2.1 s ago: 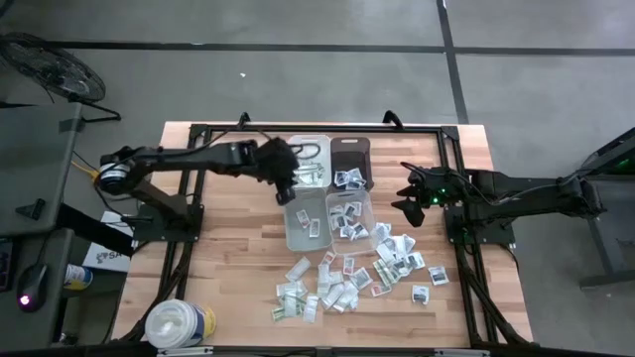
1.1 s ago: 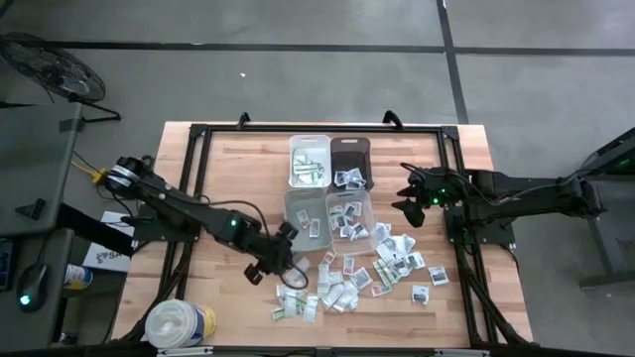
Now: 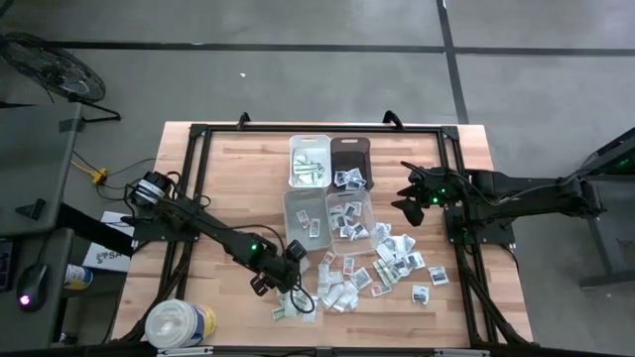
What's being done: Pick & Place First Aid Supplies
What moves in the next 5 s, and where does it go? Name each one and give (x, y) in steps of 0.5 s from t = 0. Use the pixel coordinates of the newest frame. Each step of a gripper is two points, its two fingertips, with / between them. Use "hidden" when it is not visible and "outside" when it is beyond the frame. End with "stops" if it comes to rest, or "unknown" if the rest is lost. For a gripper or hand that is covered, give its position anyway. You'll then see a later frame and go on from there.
white bandage packet: (298, 269) (298, 269) (298, 269) (298, 269) (298, 269) (298, 270) (300, 270) (309, 268) (322, 267) (336, 240) (337, 203)
robot's left gripper: (298, 269)/(288, 279) (299, 268)/(288, 277) (300, 273)/(289, 281) (299, 274)/(288, 281) (293, 277)/(289, 280) (289, 279)/(288, 279) (293, 278)/(293, 278) (300, 280)/(300, 280) (317, 281)/(317, 281) (335, 255)/(335, 255) (340, 218)/(340, 218)

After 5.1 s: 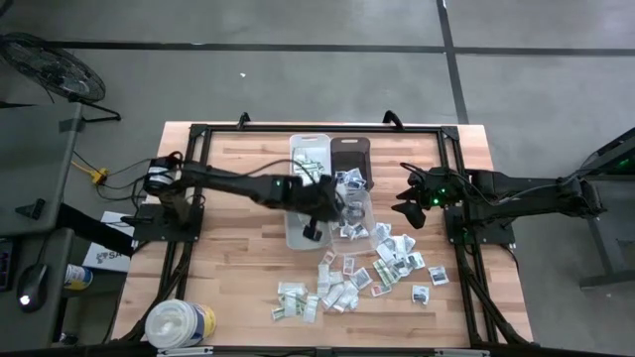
white bandage packet: (336, 195) hidden hidden (315, 169) stops
robot's left gripper: (340, 209)/(340, 209) (322, 175)/(322, 175) (312, 170)/(312, 170) (313, 170)/(312, 176) (294, 204)/(293, 209) (289, 262)/(288, 267) (298, 282)/(295, 298) (297, 284)/(295, 298) (291, 283)/(290, 296) stops

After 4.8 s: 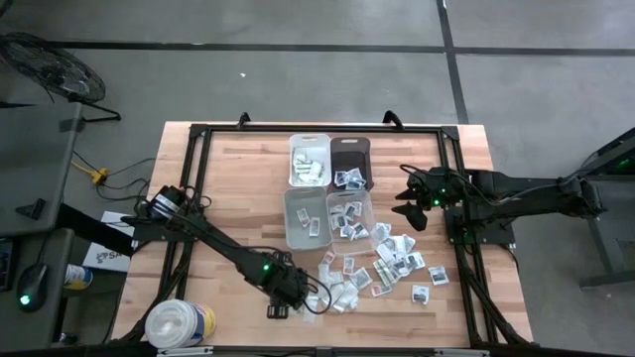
white bandage packet: hidden (292, 303) (292, 303) (294, 302) hidden hidden hidden hidden hidden (316, 154) (316, 157)
robot's left gripper: (291, 282)/(290, 295) (291, 285)/(290, 297) (291, 287)/(290, 295) (292, 291)/(292, 294) (290, 289)/(290, 290) (292, 279)/(291, 280) (300, 258)/(300, 259) (311, 209)/(311, 210) (308, 161)/(308, 161) stops

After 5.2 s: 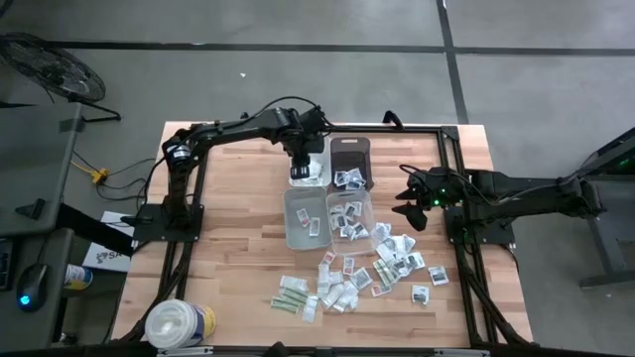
robot's left gripper: (307, 156)/(307, 162) (299, 163)/(298, 169) (288, 202)/(286, 209) (283, 239)/(283, 247) (283, 269)/(284, 277) (281, 285)/(284, 291) (284, 284)/(287, 289) (270, 273)/(275, 283) (282, 264)/(277, 277) (285, 267)/(276, 275) (285, 271)/(275, 276)

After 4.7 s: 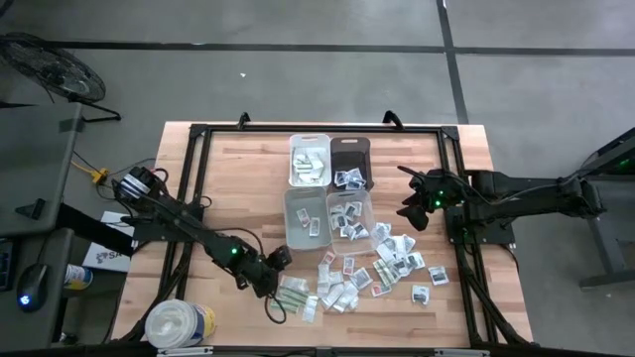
green-printed bandage packet: (294, 284) (294, 284) (294, 284) (294, 283) (294, 282) (295, 276) (300, 266) (311, 246) (319, 219) (316, 199) (312, 179)
robot's left gripper: (286, 269)/(275, 274) (288, 274)/(277, 279) (291, 284)/(280, 288) (291, 286)/(284, 289) (287, 286)/(287, 286) (288, 274)/(288, 274) (291, 277)/(291, 277) (304, 253)/(304, 253) (314, 212)/(314, 212) (308, 172)/(308, 172) (303, 160)/(303, 160)

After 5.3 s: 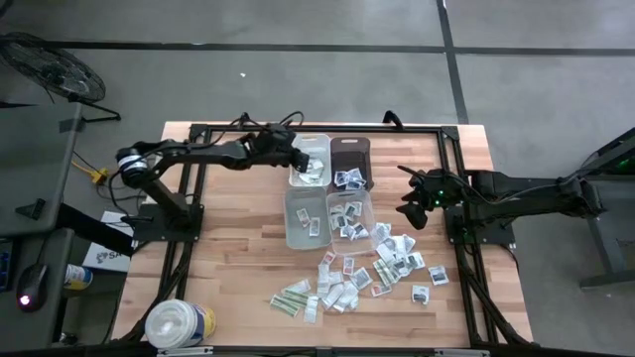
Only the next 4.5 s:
robot's left gripper: (309, 155)/(309, 155) (307, 157)/(310, 158) (298, 146)/(303, 150) (292, 176)/(294, 182) (279, 231)/(282, 237) (275, 271)/(279, 277) (290, 286)/(295, 290) (289, 290)/(294, 294) (290, 289)/(295, 293) (281, 290)/(287, 294)

